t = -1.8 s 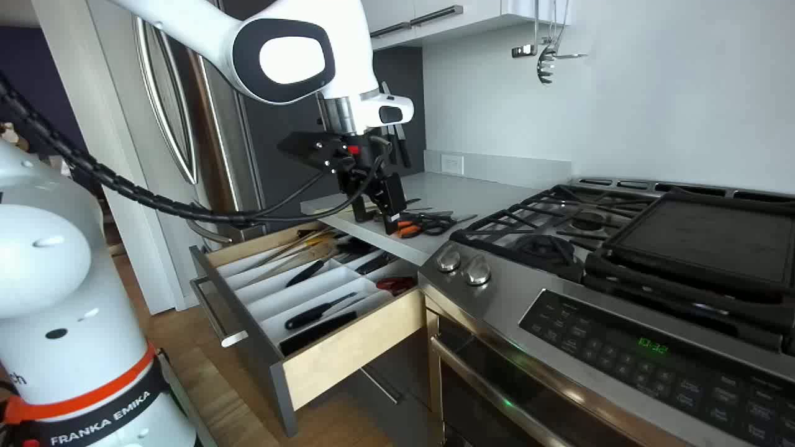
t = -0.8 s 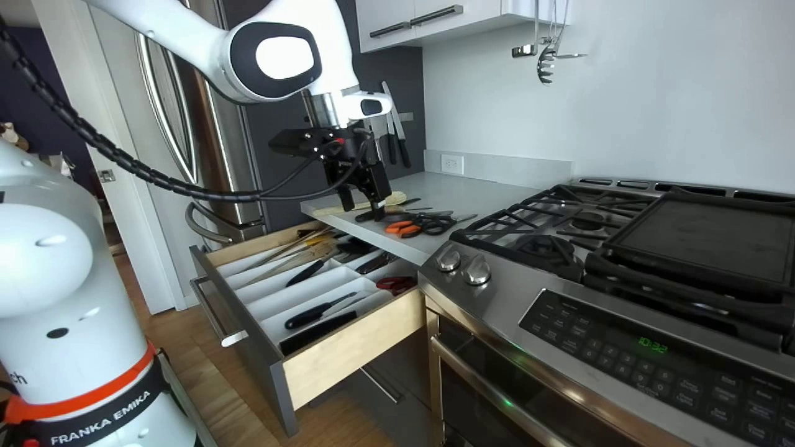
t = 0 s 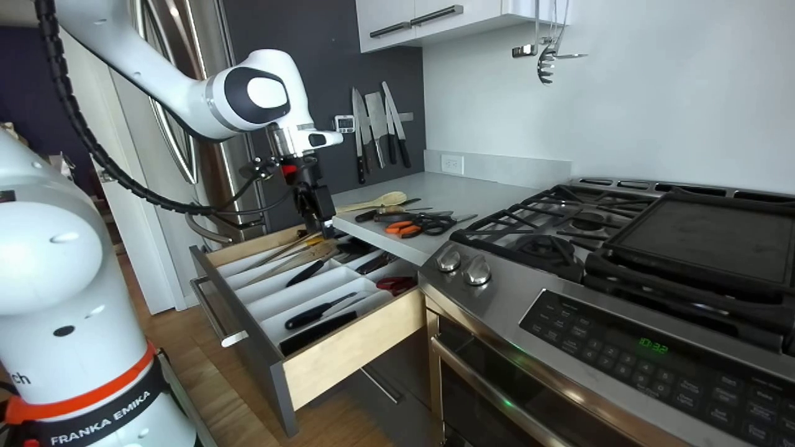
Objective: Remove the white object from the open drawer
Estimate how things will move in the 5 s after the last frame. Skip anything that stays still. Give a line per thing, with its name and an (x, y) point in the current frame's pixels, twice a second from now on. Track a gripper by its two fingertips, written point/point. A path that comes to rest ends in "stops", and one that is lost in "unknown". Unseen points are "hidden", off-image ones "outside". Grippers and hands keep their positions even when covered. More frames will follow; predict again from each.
gripper: (331, 238)/(315, 233) (331, 239)/(315, 234) (331, 260)/(312, 253) (340, 281)/(328, 274) (343, 293)/(334, 286) (351, 296)/(344, 289) (360, 302)/(354, 296) (358, 301)/(352, 294) (355, 300)/(348, 294) (351, 306)/(343, 300) (354, 308)/(346, 301)

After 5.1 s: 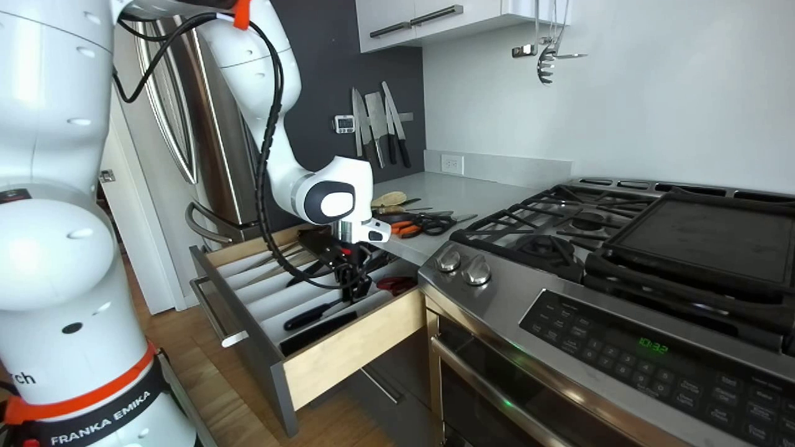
white and blue kitchen tool: (350, 304) (350, 304) (350, 304) (350, 304) (350, 304) (350, 304) (350, 304) (348, 306) (346, 303) (342, 296) (318, 270)
gripper: (355, 308)/(347, 301) (356, 308)/(347, 301) (354, 307)/(346, 299) (352, 304)/(343, 294) (355, 304)/(346, 295) (356, 304)/(349, 296) (357, 306)/(350, 298) (355, 307)/(350, 298) (355, 308)/(351, 301) (356, 297)/(351, 291) (328, 276)/(321, 270)

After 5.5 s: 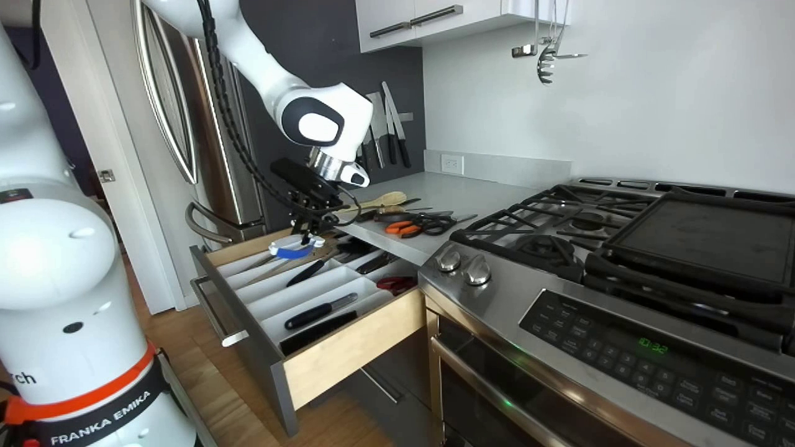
white and blue kitchen tool: (296, 246) (291, 230) (293, 228) (343, 193) (386, 183) (401, 180) (411, 177) (429, 184) (433, 194) (432, 198) (432, 200)
gripper: (305, 244)/(296, 238) (296, 226)/(284, 221) (300, 224)/(288, 219) (347, 189)/(336, 188) (390, 181)/(380, 183) (401, 180)/(391, 183) (413, 175)/(404, 178) (429, 183)/(422, 187) (431, 195)/(425, 198) stops

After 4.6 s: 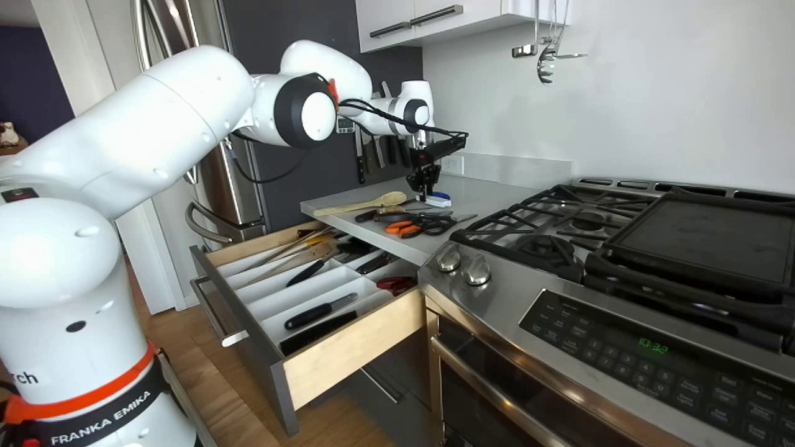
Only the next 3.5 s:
gripper: (431, 198)/(425, 202) (433, 197)/(423, 203) (431, 177)/(411, 183) (426, 167)/(398, 169) (418, 167)/(388, 167) (399, 173)/(368, 173) (368, 185)/(337, 184) (357, 187)/(326, 188)

